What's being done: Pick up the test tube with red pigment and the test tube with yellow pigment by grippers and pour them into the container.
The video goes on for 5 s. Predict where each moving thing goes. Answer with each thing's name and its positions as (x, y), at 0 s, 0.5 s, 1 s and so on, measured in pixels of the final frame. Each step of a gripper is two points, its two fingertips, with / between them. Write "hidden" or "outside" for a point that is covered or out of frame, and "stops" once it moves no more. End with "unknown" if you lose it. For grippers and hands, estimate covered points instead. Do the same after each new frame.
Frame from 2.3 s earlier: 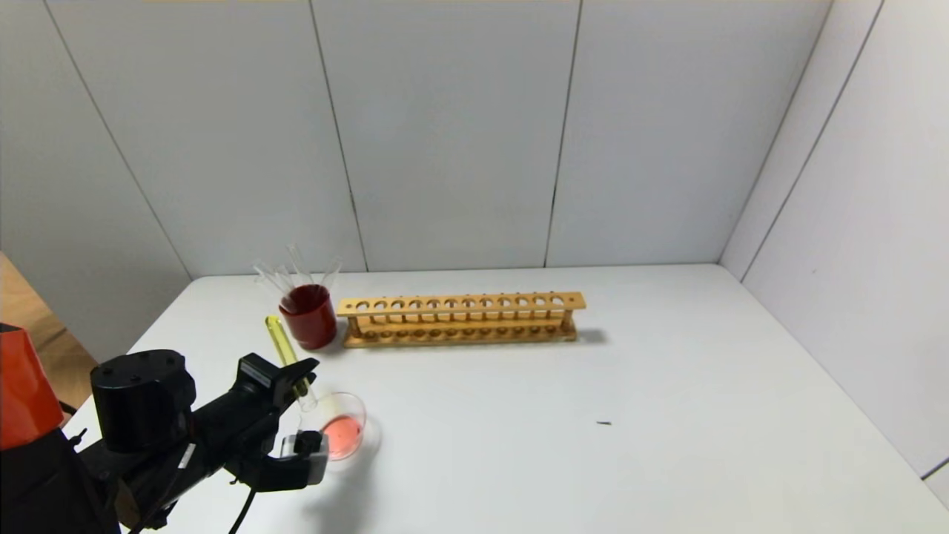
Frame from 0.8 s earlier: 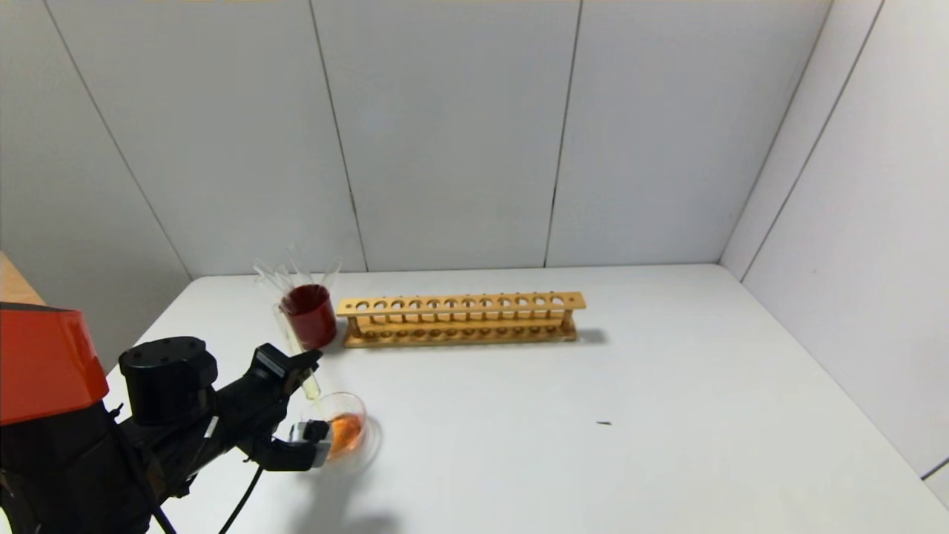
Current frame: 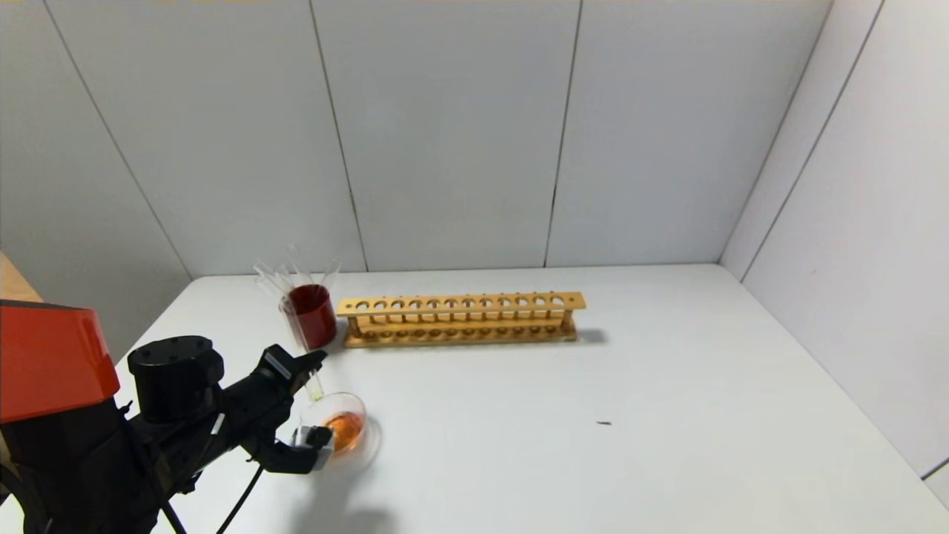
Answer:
test tube with yellow pigment: (301, 349) (300, 345) (297, 339) (291, 331) (281, 319) (248, 294) hidden (268, 200) (286, 216) (297, 246) (303, 266)
robot's left gripper: (324, 361)/(320, 369) (323, 358)/(318, 366) (321, 355)/(316, 362) (320, 352)/(315, 358) (309, 333)/(305, 341) (268, 271)/(275, 281) (227, 182)/(242, 187) (271, 174)/(285, 177) (292, 197)/(304, 200) (299, 226)/(311, 228) (307, 241)/(318, 242)

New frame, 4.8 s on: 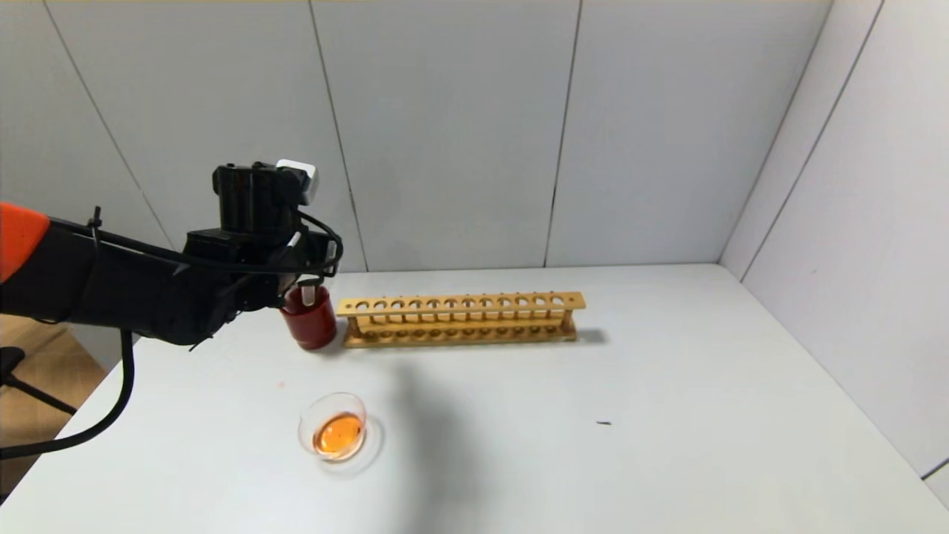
test tube with yellow pigment: (302, 258) (304, 277) (301, 284) (298, 288) (295, 289) (291, 290) (288, 292) stops
robot's left gripper: (308, 238)/(318, 240) (307, 251)/(317, 253) (310, 259)/(320, 261) (304, 265)/(314, 267) (301, 268)/(317, 271) (280, 265)/(336, 273) (273, 260)/(335, 269) (259, 233)/(326, 242) (108, 169)/(217, 179) outside outside

